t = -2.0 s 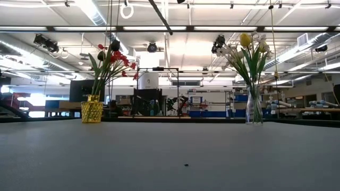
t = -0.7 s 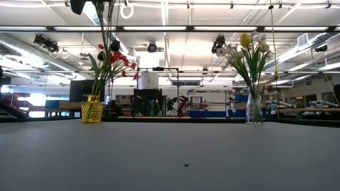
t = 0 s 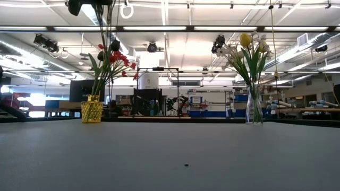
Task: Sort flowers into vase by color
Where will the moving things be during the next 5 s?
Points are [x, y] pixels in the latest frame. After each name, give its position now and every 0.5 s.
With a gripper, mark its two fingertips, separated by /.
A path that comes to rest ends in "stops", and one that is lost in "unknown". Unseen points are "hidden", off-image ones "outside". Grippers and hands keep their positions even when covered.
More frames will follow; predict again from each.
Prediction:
red flower sprig: [101, 11] [88, 22] [92, 32] [96, 42] [94, 54] [93, 56] [90, 56] stops
robot's left gripper: [112, 4]/[112, 3] [96, 20]/[96, 20] [100, 27]/[101, 27] [104, 42]/[104, 42] [92, 59]/[98, 57] [92, 53]/[104, 47] [78, 56]/[90, 50] [65, 28]/[76, 18] outside [112, 11]/outside [90, 31]/[80, 19]

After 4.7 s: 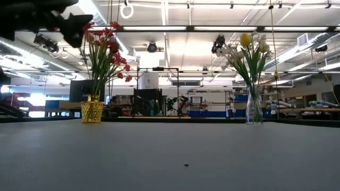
robot's left gripper: [94, 18]/[81, 1] [88, 32]/[83, 27] [70, 24]/[70, 24] [78, 41]/[78, 41] stops
robot's right gripper: outside outside outside outside outside outside outside outside outside/[269, 0] [282, 20]/[277, 26] [269, 30]/[265, 34]

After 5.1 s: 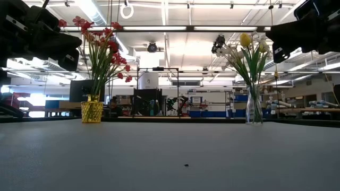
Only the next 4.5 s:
robot's right gripper: [271, 29]/[266, 33] [274, 20]/[268, 25] [279, 27]/[274, 31] [274, 46]/[270, 50] stops

